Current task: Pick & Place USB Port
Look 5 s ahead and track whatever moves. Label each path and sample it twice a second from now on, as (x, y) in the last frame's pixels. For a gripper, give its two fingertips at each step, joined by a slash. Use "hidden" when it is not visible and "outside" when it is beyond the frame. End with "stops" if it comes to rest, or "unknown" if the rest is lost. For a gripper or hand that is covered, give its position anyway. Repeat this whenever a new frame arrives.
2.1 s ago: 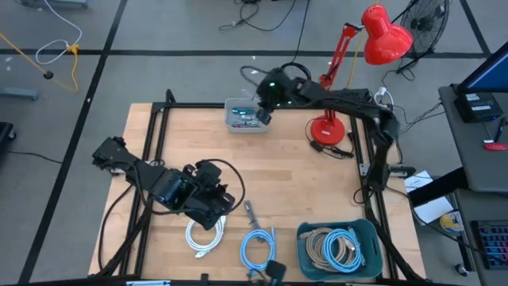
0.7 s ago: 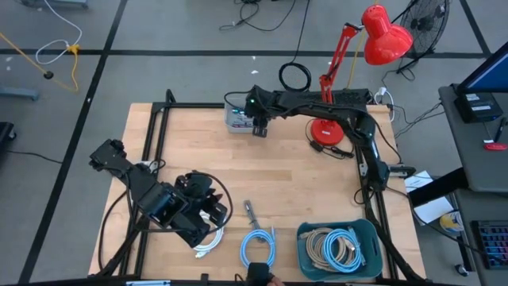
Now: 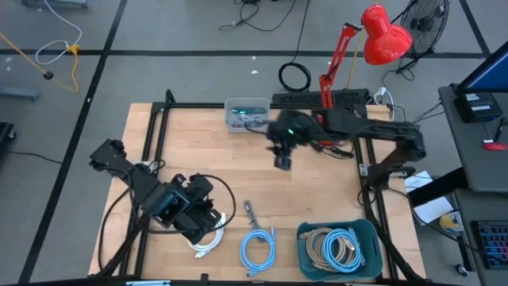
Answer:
white coiled cable: (205, 234) (205, 234) (205, 233) (205, 233) (206, 233) (220, 216) (240, 202) (258, 195) (260, 195) (263, 192) (278, 209)
robot's left gripper: (205, 193)/(211, 199) (194, 204)/(199, 209) (189, 221)/(198, 225) (184, 222)/(196, 227) (187, 224)/(194, 226) (206, 213)/(208, 213) (234, 197)/(236, 197) (245, 189)/(247, 190) (248, 188)/(250, 189) stops
robot's right gripper: (266, 147)/(267, 138) (292, 179)/(294, 171) (297, 204)/(296, 194) (300, 213)/(298, 203) (300, 213)/(299, 203) (293, 212)/(293, 202) (283, 210)/(283, 203) (281, 207)/(282, 199) (275, 198)/(276, 191) (267, 200)/(267, 194) (268, 197)/(268, 196)

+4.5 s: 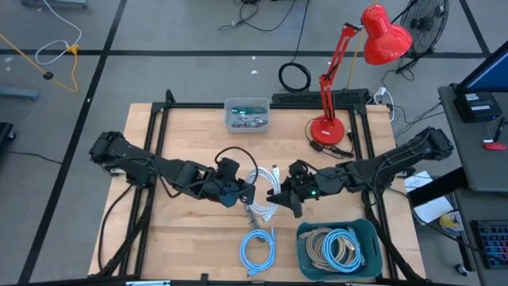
white coiled cable: (263, 192) (279, 210) (294, 228) (307, 239) (317, 245) (324, 250) (322, 251) (320, 251) (318, 249) (323, 249) (327, 249)
robot's left gripper: (250, 185)/(252, 185) (248, 185)/(251, 187) (214, 152)/(218, 156) (225, 172)/(228, 175) (243, 199)/(246, 202) stops
robot's right gripper: (267, 199)/(267, 194) (268, 197)/(268, 196) (292, 228)/(292, 227) (331, 248)/(331, 248) (335, 254)/(335, 253) (327, 256)/(327, 255) (326, 259)/(326, 258) (323, 258)/(324, 257) (319, 256)/(320, 252) (326, 241)/(329, 236) (334, 221)/(338, 216)

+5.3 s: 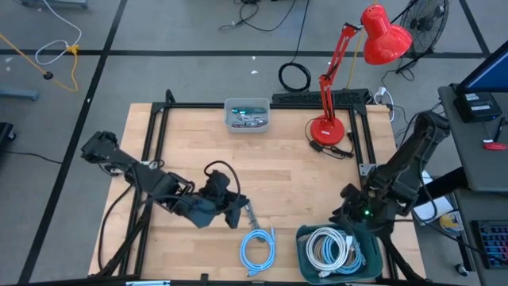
blue coiled cable: (258, 250) (258, 250) (258, 250) (258, 250) (258, 250) (258, 250) (258, 250) (258, 250) (258, 250) (258, 249) (262, 239)
robot's left gripper: (247, 198)/(250, 201) (245, 199)/(247, 204) (232, 197)/(233, 202) (227, 196)/(229, 201) (236, 218)/(236, 223) (254, 210)/(251, 215) (252, 209)/(245, 214) (260, 213)/(248, 223) (257, 211)/(248, 221) (251, 213)/(244, 222) (244, 201)/(243, 202)
robot's right gripper: (330, 219)/(334, 214) (302, 202)/(304, 198) (279, 201)/(282, 196) (269, 215)/(272, 210) (288, 210)/(292, 203) (312, 186)/(318, 181) (317, 187)/(323, 182) (311, 195)/(317, 191) (305, 196)/(309, 192) (301, 198)/(305, 194) (299, 198)/(302, 193)

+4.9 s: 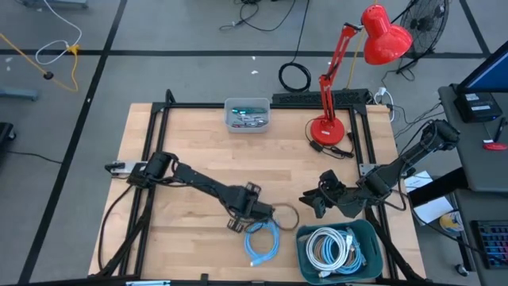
gray metal caliper: hidden hidden (262, 158) (263, 142) (260, 123) (248, 97) hidden (248, 119) (248, 119) hidden (248, 120)
robot's left gripper: (246, 207)/(245, 208) (246, 187)/(246, 187) (255, 165)/(255, 166) (271, 160)/(271, 161) (259, 129)/(259, 129) (245, 106)/(245, 106) (241, 114)/(241, 115) (243, 118)/(243, 120) (238, 111)/(240, 119) (254, 127)/(258, 135) (256, 181)/(260, 192)
robot's right gripper: (300, 198)/(303, 194) (294, 193)/(297, 189) (289, 182)/(292, 178) (285, 161)/(287, 156) (283, 170)/(284, 165) (283, 170)/(283, 165) (281, 164)/(281, 161) (281, 162)/(281, 158) (281, 166)/(281, 162) (287, 166)/(287, 161) (290, 175)/(290, 170)

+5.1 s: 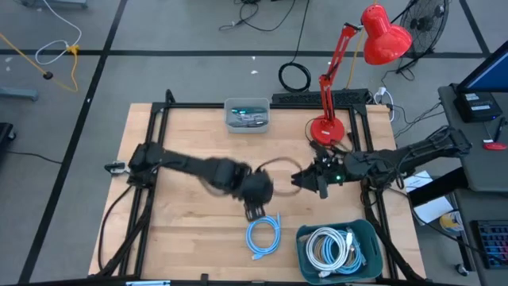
blue coiled cable: (263, 236) (263, 236) (263, 236) (263, 236) (259, 238) (259, 199) (266, 183) (269, 181) (270, 184) (309, 230) (306, 229)
robot's left gripper: (255, 189)/(259, 200) (256, 207)/(263, 216) (252, 221)/(259, 229) (249, 222)/(256, 230) (247, 225)/(248, 226) (243, 189)/(245, 190) (252, 170)/(253, 171) (256, 171)/(258, 171) (252, 173)/(256, 175) (249, 171)/(256, 176) (259, 168)/(264, 173)
robot's right gripper: (291, 180)/(291, 175) (300, 202)/(301, 197) (305, 213)/(305, 207) (306, 214)/(306, 208) (308, 215)/(307, 209) (303, 204)/(303, 198) (287, 195)/(287, 189) (280, 192)/(279, 187) (281, 193)/(280, 193) (314, 221)/(313, 221) (324, 232)/(323, 232)

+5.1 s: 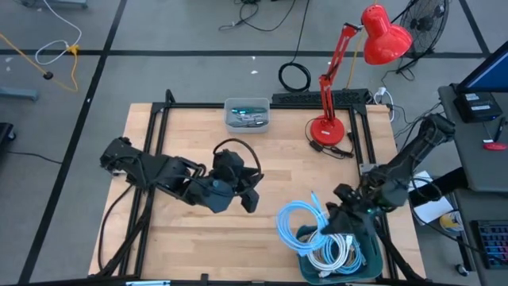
blue coiled cable: (302, 226) (317, 240) (333, 256) (330, 253) (328, 250) stops
robot's right gripper: (321, 232)/(320, 231) (322, 232)/(321, 231) (349, 259)/(348, 259) (345, 251)/(345, 250) (338, 253)/(338, 252) (330, 255)/(330, 254) (337, 255)/(338, 254) (344, 253)/(346, 251) (335, 247)/(338, 242) (328, 239)/(329, 236) (310, 242)/(310, 242)

